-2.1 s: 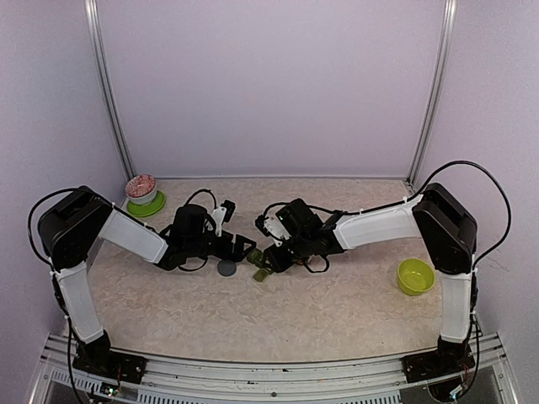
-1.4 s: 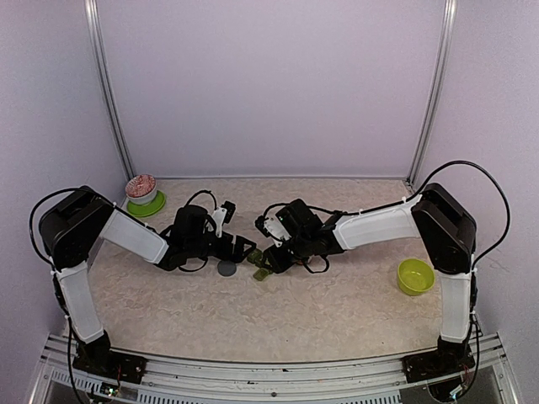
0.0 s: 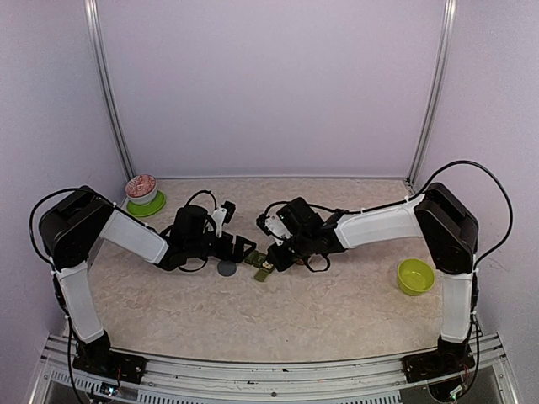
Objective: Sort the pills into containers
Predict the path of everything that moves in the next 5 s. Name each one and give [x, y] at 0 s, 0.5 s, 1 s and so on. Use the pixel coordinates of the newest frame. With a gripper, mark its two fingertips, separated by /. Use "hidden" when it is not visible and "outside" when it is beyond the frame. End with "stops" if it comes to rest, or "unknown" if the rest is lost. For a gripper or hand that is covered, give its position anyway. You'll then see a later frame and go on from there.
robot's right gripper: [268, 260]/[269, 259] [265, 256]/[271, 252] [263, 262]/[271, 257] [262, 267]/[270, 261] [263, 265]/[267, 262] [264, 265]/[267, 262] [264, 263]/[267, 261] [264, 253]/[267, 251] [284, 223]/[288, 221] [305, 225]/[308, 223] [302, 227]/[305, 225]

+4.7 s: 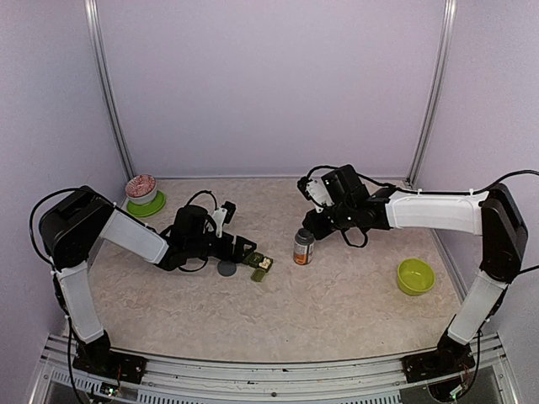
robot's right gripper: [304, 225]/[308, 223] [301, 227]/[306, 225] [299, 229]/[307, 225] [268, 262]/[277, 252] [261, 263]/[270, 254] [259, 263]/[269, 254] [263, 262]/[269, 257] [266, 260]/[272, 256] [264, 261]/[272, 255] [259, 257]/[270, 250] [259, 265]/[273, 256]

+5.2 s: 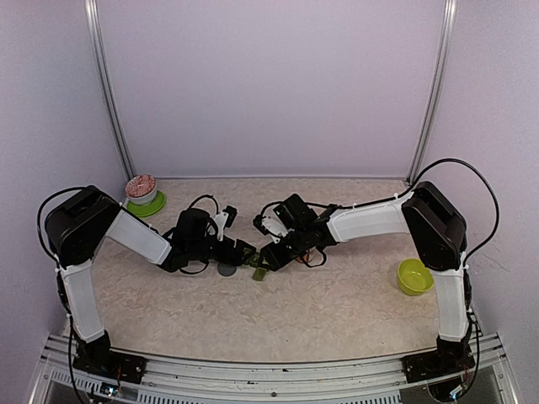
robot's left gripper: [234, 243]/[254, 250] [234, 244]/[254, 250] [234, 244]/[254, 250] [234, 244]/[254, 250] [235, 244]/[255, 251] [234, 244]/[255, 251] [234, 243]/[255, 250] [228, 235]/[251, 241] [211, 241]/[239, 246] [211, 256]/[240, 266] [252, 211]/[281, 224]
robot's right gripper: [260, 264]/[272, 257] [259, 264]/[273, 256] [261, 260]/[272, 255] [263, 259]/[271, 255] [262, 260]/[271, 255] [260, 250]/[273, 244] [259, 252]/[273, 245] [261, 250]/[278, 239] [269, 249]/[286, 235] [289, 243]/[312, 226] [324, 238]/[352, 227]

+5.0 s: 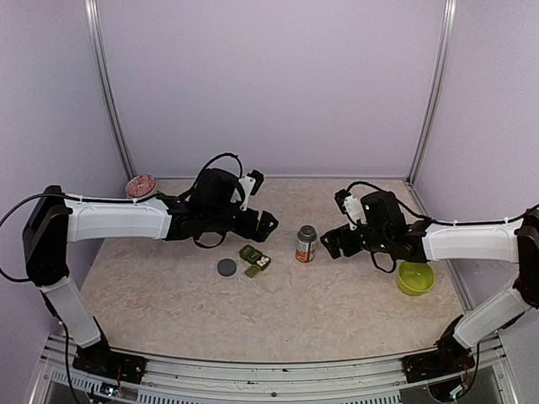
pill bottle with orange and white label: [306, 244] [306, 244] [306, 244] [306, 244] [304, 244] [302, 239] [305, 228] [311, 225] [316, 220] [317, 217] [317, 216]
robot's left gripper: [248, 213]/[276, 226] [294, 217]/[318, 234] [302, 232]/[320, 247] [304, 229]/[319, 241] [308, 230]/[317, 237] [301, 223]/[311, 231] [305, 210]/[312, 218] [307, 206]/[310, 214] [308, 199]/[309, 207] stops
robot's right gripper: [322, 238]/[350, 227] [339, 237]/[368, 230] [343, 240]/[372, 233] [342, 240]/[372, 233] [340, 241]/[370, 234] [332, 239]/[359, 230] [321, 247]/[338, 227] [318, 250]/[325, 221] [314, 243]/[317, 215] [310, 238]/[311, 212] [308, 233]/[308, 209]

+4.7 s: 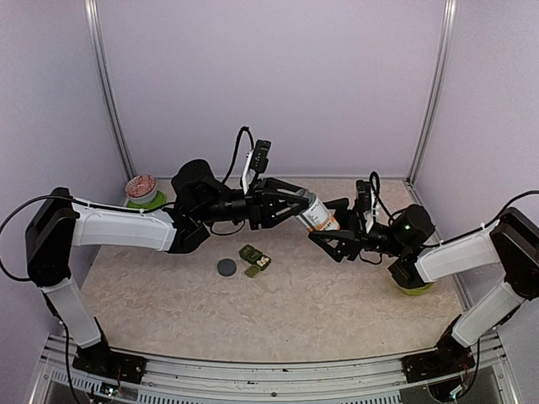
pill bottle with orange and white label: [317, 215] [318, 217] [320, 219] [322, 222] [324, 225] [324, 226] stops
robot's left gripper: [308, 194]/[307, 202] [308, 195]/[308, 203] [304, 196]/[304, 211] [257, 196]/[271, 210] [230, 229]/[255, 239] [214, 250]/[242, 260] [212, 261]/[236, 270] [218, 261]/[237, 269] [220, 262]/[235, 269] stops
robot's right gripper: [310, 234]/[310, 209] [308, 230]/[307, 213] [307, 231]/[307, 214] [312, 233]/[313, 216] [316, 238]/[318, 221] [317, 240]/[319, 223] stops

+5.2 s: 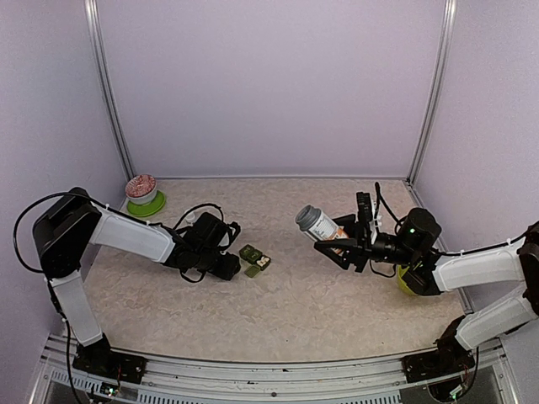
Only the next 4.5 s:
pill bottle with orange and white label: [323, 230] [321, 231] [317, 236] [308, 239] [303, 239] stops
gray bottle cap: hidden hidden [245, 236] [257, 225] [268, 223] [274, 224] stops
robot's left gripper: [223, 262]/[238, 269] [222, 260]/[237, 267] [239, 226]/[252, 233] [259, 220]/[263, 225] [272, 220]/[274, 223] [276, 219]/[278, 222] [276, 219]/[280, 220] [277, 218]/[283, 217] [278, 216]/[283, 216] [282, 223]/[286, 229]
robot's right gripper: [315, 243]/[317, 227] [314, 245]/[316, 228] [310, 250]/[312, 232] [299, 255]/[302, 235] [293, 255]/[298, 234] [290, 253]/[296, 232] [286, 250]/[295, 230] [287, 248]/[299, 227] [286, 248]/[298, 228] [288, 253]/[299, 233]

